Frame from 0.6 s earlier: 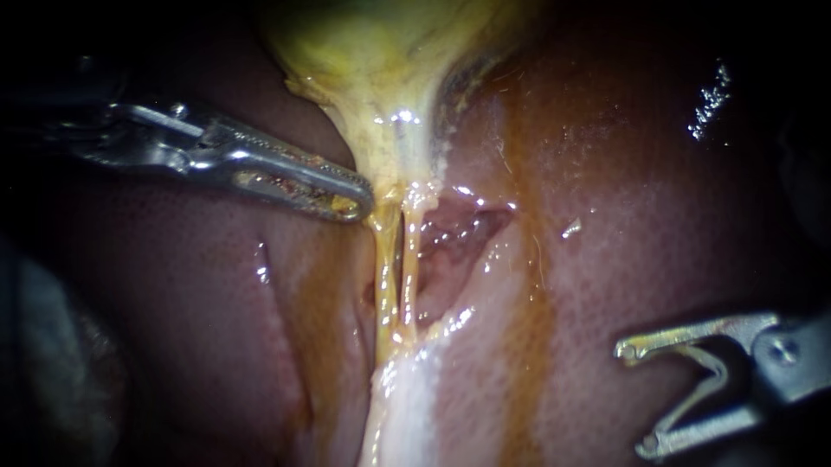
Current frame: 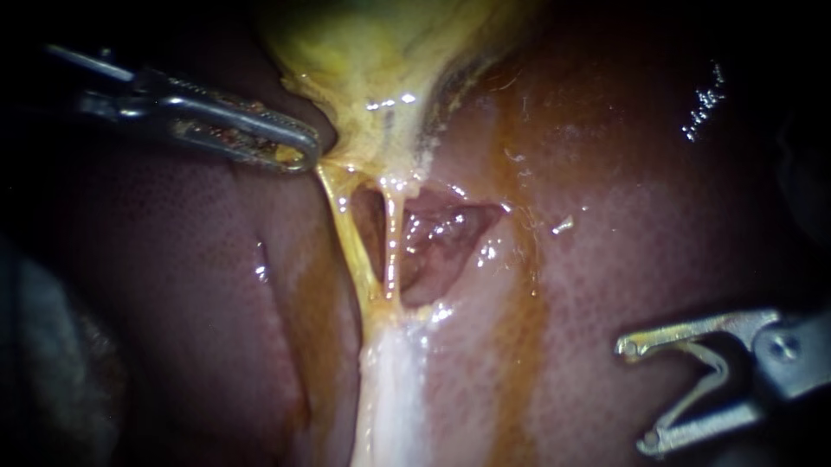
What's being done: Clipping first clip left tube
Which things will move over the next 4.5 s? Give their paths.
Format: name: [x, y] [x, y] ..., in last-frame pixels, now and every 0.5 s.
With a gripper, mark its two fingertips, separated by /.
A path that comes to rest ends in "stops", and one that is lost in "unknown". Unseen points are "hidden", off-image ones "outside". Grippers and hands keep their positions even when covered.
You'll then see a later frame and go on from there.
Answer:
white surgical clip: [687, 385] [597, 344] [507, 303] [441, 278] [417, 276] [410, 276] [384, 296] [361, 313] [350, 310] [348, 292]
right gripper: [619, 345]/[641, 446] [536, 307]/[545, 401] [453, 269]/[449, 356] [392, 248]/[381, 328] [370, 252]/[362, 324] [364, 253]/[358, 320] [334, 271]/[328, 344] [308, 288]/[304, 364] [295, 295]/[292, 349] [291, 291]/[290, 313]

